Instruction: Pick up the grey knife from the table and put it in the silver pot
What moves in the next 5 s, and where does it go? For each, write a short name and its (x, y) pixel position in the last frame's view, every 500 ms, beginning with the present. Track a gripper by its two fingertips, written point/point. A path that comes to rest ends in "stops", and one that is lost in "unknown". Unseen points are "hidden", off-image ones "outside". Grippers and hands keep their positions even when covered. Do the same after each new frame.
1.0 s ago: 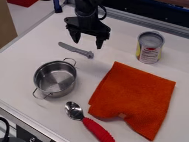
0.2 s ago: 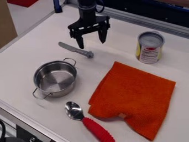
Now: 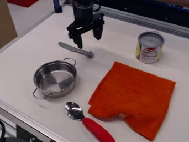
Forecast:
grey knife: (76, 50) (76, 50) (76, 50) (76, 50) (76, 49) (78, 36) (75, 37) (65, 57) (60, 69) (58, 69) (57, 72)
black robot gripper: (81, 49)/(98, 40) (81, 54)/(93, 43) (82, 57)/(93, 45) (81, 57)/(88, 49) (83, 55)/(87, 52) (84, 43)/(88, 40) (79, 46)/(84, 43) (64, 67)/(72, 64) (58, 78)/(66, 75) (55, 77)/(66, 74) (52, 79)/(66, 75)

